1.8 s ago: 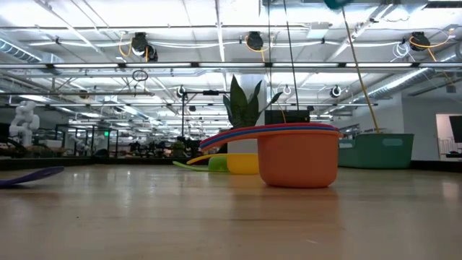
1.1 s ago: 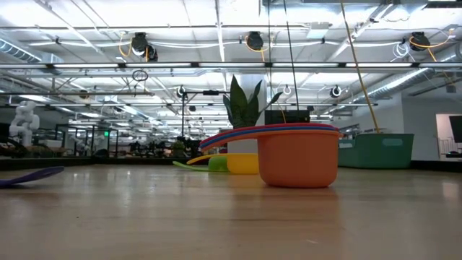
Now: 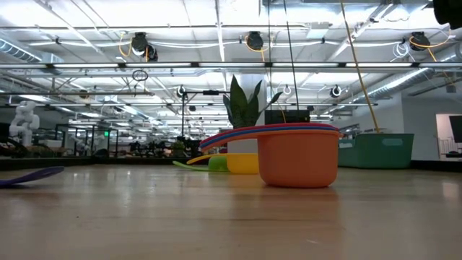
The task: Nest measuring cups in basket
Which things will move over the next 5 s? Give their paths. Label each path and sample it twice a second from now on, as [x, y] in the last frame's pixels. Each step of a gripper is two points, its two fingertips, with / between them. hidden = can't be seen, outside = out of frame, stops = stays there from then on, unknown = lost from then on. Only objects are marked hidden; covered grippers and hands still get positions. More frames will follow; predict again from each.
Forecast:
teal measuring cup: hidden hidden hidden hidden hidden hidden hidden [275, 35] [278, 68] [282, 92] [285, 102]
robot's left gripper: outside outside outside outside outside outside outside [211, 47]/[212, 47] [216, 69]/[216, 70] [219, 88]/[219, 89] [221, 99]/[221, 101]

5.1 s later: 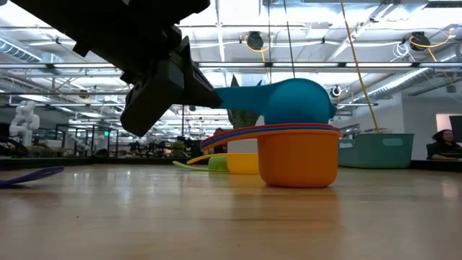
teal measuring cup: [285, 104] [284, 106] [283, 116] [283, 138] stops
robot's left gripper: [221, 101]/[221, 103] [217, 102]/[218, 108] [212, 91]/[215, 110] [223, 59]/[230, 66] [185, 64]/[185, 52] [125, 92]/[117, 91] [166, 126]/[167, 138] [198, 147]/[197, 160] [202, 156]/[202, 168] [209, 165]/[206, 171] [209, 167]/[208, 170]

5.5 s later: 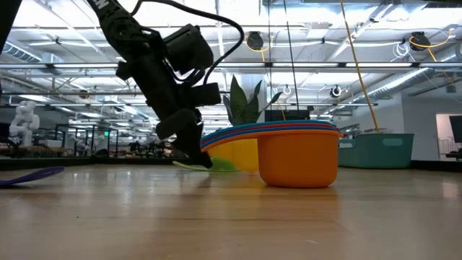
yellow measuring cup: [240, 152] [239, 90] [255, 18] [265, 33] [273, 70] [282, 107] [279, 109] [278, 115] [278, 125] [279, 133] [279, 133]
robot's left gripper: [211, 165]/[211, 166] [205, 127]/[205, 127] [210, 43]/[210, 44] [241, 75]/[241, 75] [228, 99]/[228, 100] [229, 107]/[227, 117] [225, 113]/[219, 128] [227, 112]/[218, 126] [244, 103]/[239, 113] [245, 79]/[249, 85] [241, 80]/[252, 80]

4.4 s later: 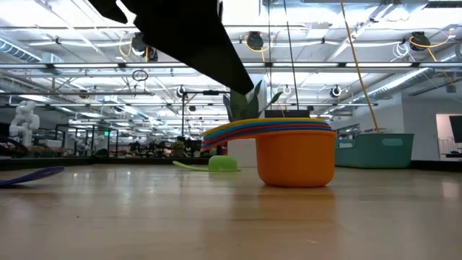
robot's left gripper: [247, 85]/[250, 91] [241, 81]/[253, 80] [212, 83]/[222, 84] [201, 92]/[214, 91] [215, 124]/[238, 126] [219, 154]/[230, 160] [227, 152]/[233, 154] [212, 150]/[214, 153] [163, 105]/[154, 109] [175, 122]/[167, 134] [182, 141]/[172, 151]
robot's right gripper: outside outside outside outside outside outside outside outside [393, 6]/[392, 8] [388, 24]/[388, 25] [380, 41]/[381, 40]

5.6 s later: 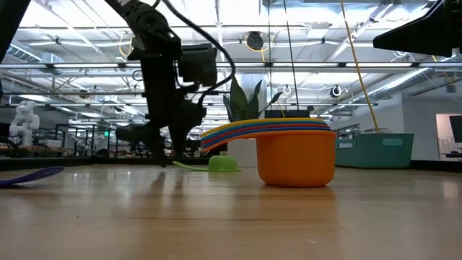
lime green measuring cup: [216, 165] [212, 165] [214, 162] [218, 154] [230, 142] [254, 102] [274, 64] hidden hidden hidden [267, 19]
robot's left gripper: [180, 157]/[164, 166] [185, 160]/[170, 171] [187, 163]/[173, 173] [183, 172]/[182, 172] [193, 148]/[192, 148] [220, 125]/[220, 126] [260, 41]/[261, 41] outside outside outside [190, 19]/[189, 17]
robot's right gripper: [377, 42]/[378, 40] [377, 42]/[378, 40] [377, 49]/[379, 47] [377, 47]/[379, 46] [375, 47]/[377, 46] [360, 40]/[363, 42] [325, 16]/[325, 27] outside outside outside outside

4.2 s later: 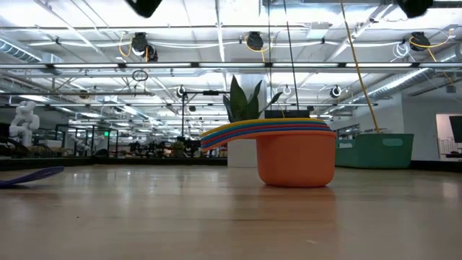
lime green measuring cup: hidden hidden [270, 32] [278, 72] [277, 98] [277, 127] [277, 127] [277, 127] [277, 126] [278, 126] [282, 127]
robot's left gripper: outside [173, 1]/outside [196, 46]/[196, 43] [220, 68]/[220, 67] [222, 89]/[222, 88] [223, 102]/[222, 88] [230, 96]/[229, 75] [222, 52]/[234, 32] [243, 103]/[267, 102] [241, 128]/[266, 128] [249, 106]/[277, 96]
robot's right gripper: outside outside outside outside outside outside outside outside outside outside outside/[394, 1]

